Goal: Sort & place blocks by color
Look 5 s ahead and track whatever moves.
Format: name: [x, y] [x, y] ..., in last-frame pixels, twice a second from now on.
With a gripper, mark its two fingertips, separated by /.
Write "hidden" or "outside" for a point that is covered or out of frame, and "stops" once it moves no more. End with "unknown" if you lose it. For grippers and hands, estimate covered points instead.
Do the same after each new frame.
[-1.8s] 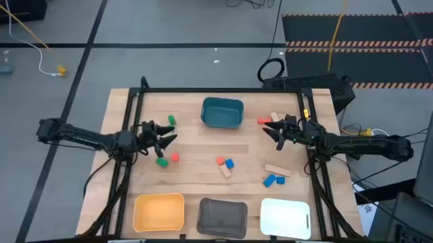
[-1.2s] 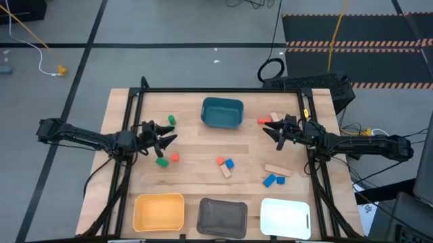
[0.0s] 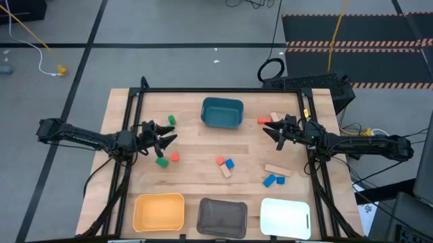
robot's left gripper: [175, 128]/[178, 136] [175, 128]/[178, 136] [174, 126]/[177, 133] [177, 124]/[180, 131] [176, 122]/[182, 127] [167, 116]/[175, 119] [167, 119]/[175, 122] [167, 116]/[175, 119] [165, 115]/[174, 117] [167, 116]/[175, 118] [164, 116]/[171, 121]

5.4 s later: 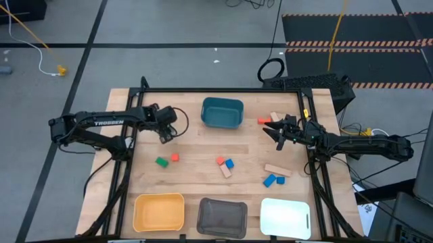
green cube: hidden [171, 130] hidden hidden hidden hidden [207, 119] hidden hidden [212, 111] [212, 111]
robot's left gripper: [164, 120]/[168, 129] [169, 121]/[170, 130] [170, 123]/[169, 132] [171, 125]/[170, 133] [171, 125]/[171, 128] [179, 123]/[180, 126] [208, 117]/[209, 121] [214, 112]/[215, 115] [216, 113]/[218, 118] [203, 121]/[207, 129] [175, 145]/[178, 155]

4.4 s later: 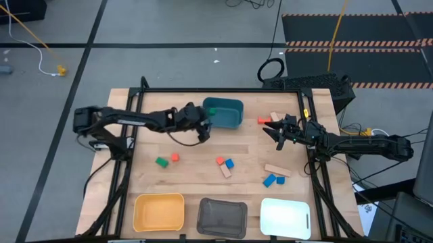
red cube: [175, 157] hidden hidden hidden hidden hidden [188, 156] [200, 159] [204, 175] [206, 192] [207, 209]
robot's left gripper: [208, 118]/[211, 125] [178, 138]/[182, 148] [173, 151]/[174, 162] [174, 151]/[175, 161] [176, 151]/[178, 160] [177, 154]/[179, 159] [189, 153]/[191, 159] [204, 155]/[204, 161] [206, 173]/[206, 179] [209, 190]/[208, 197] [211, 208]/[209, 215]

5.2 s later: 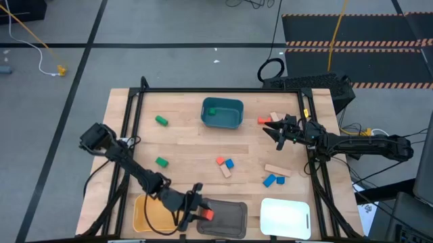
robot's left gripper: [211, 211]/[208, 221] [211, 211]/[208, 221] [216, 194]/[214, 204] [223, 177]/[222, 186] [223, 170]/[221, 179] [225, 169]/[220, 176] [228, 169]/[223, 176] [228, 171]/[222, 178] [229, 172]/[223, 178] [236, 170]/[230, 177] [232, 172]/[226, 178]

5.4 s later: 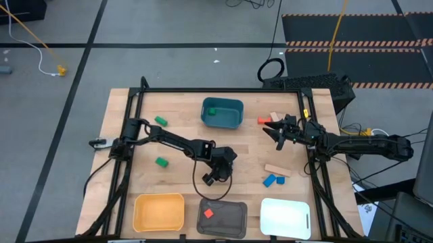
plain wooden block: hidden hidden hidden [251, 169] [257, 162] [251, 139] [252, 136] [253, 134] [254, 131] stops
robot's left gripper: [231, 171]/[225, 177] [229, 171]/[225, 175] [237, 169]/[234, 174] [256, 169]/[254, 175] [259, 160]/[257, 167] [255, 138]/[254, 144] [254, 128]/[255, 135] stops
robot's right gripper: [263, 129]/[265, 124] [263, 129]/[265, 124] [263, 129]/[265, 124] [263, 129]/[265, 124] [263, 127]/[265, 123] [267, 126]/[266, 122] [266, 139]/[264, 135] [260, 139]/[259, 129] [254, 139]/[253, 127] [249, 138]/[249, 125] [249, 134]/[248, 129]

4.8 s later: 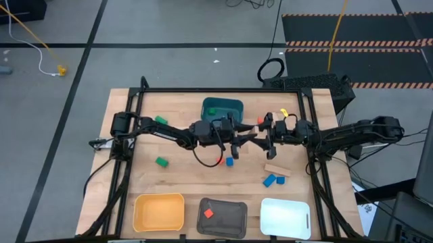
plain wooden block: [254, 130] [254, 130] [258, 128] [261, 147] [267, 172] [276, 194] [278, 205] [277, 220] [277, 224] stops
robot's left gripper: [255, 129]/[257, 135] [255, 127]/[257, 136] [252, 122]/[255, 132] [233, 129]/[236, 138] [226, 126]/[229, 135] [214, 130]/[218, 138] [202, 133]/[206, 142] [200, 133]/[203, 142] [204, 133]/[208, 142] [221, 147]/[222, 156] [227, 154]/[226, 164]
robot's right gripper: [248, 137]/[248, 127] [249, 134]/[248, 129] [255, 128]/[256, 123] [259, 153]/[258, 150] [264, 182]/[263, 181] [275, 204]/[276, 201] [279, 216]/[282, 213] [277, 220]/[281, 217] [267, 212]/[267, 208] [262, 174]/[266, 167] [260, 163]/[263, 154]

